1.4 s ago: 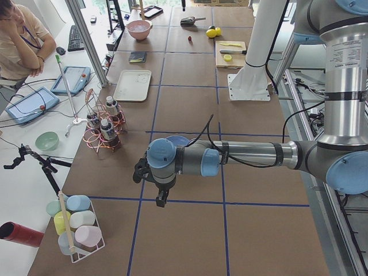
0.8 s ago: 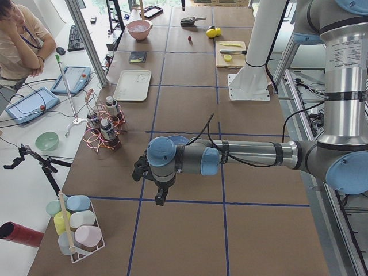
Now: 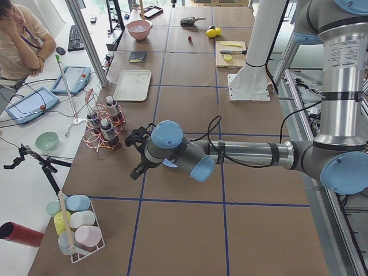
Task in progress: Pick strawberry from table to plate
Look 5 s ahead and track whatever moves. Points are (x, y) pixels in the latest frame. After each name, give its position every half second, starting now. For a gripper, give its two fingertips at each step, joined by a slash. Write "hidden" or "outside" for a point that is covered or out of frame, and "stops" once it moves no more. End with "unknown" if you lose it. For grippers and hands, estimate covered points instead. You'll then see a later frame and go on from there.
blue plate: (175, 151) (175, 151) (175, 151) (175, 151) (175, 150) (175, 130) (175, 109) (175, 89) (179, 87) (184, 85) (186, 84)
robot's left gripper: (138, 177)/(153, 162) (138, 165)/(153, 152) (157, 172)/(166, 158) (168, 170)/(171, 161) (173, 169)/(174, 162) (173, 158)/(173, 158) (167, 127)/(167, 127) (175, 100)/(175, 100) (183, 96)/(183, 96) (185, 95)/(185, 94) (176, 99)/(179, 89)

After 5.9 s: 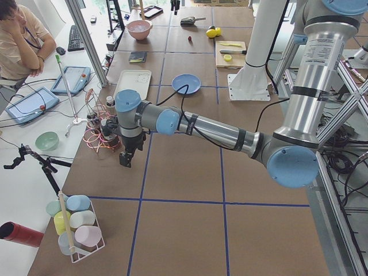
small red strawberry: (190, 39) (190, 39) (190, 39) (190, 39) (190, 39) (190, 39) (184, 41) (182, 50) (183, 65) (183, 79) (186, 83)
robot's left gripper: (129, 164)/(140, 149) (136, 193)/(146, 174) (137, 194)/(147, 175) (141, 198)/(150, 178) (150, 198)/(158, 177) (150, 197)/(158, 176) (150, 196)/(158, 175) (149, 194)/(157, 174) stops
robot's right gripper: (175, 17)/(171, 13) (181, 33)/(178, 28) (186, 39)/(183, 34) (189, 40)/(186, 36) (189, 41)/(187, 37) (189, 42)/(187, 39) (186, 42)/(185, 40) (178, 51)/(178, 49) (178, 71)/(178, 69) (183, 83)/(182, 81) (185, 86)/(185, 83)

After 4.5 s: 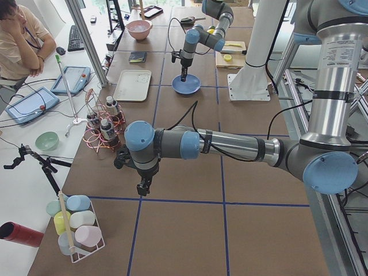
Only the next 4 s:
robot's right gripper: (182, 83)/(182, 81) (185, 86)/(185, 83) (185, 87)/(185, 81) (174, 73)/(173, 66) (160, 40)/(157, 34) (165, 13)/(161, 7) (177, 7)/(175, 2) (178, 8)/(178, 3) (179, 8)/(179, 4)

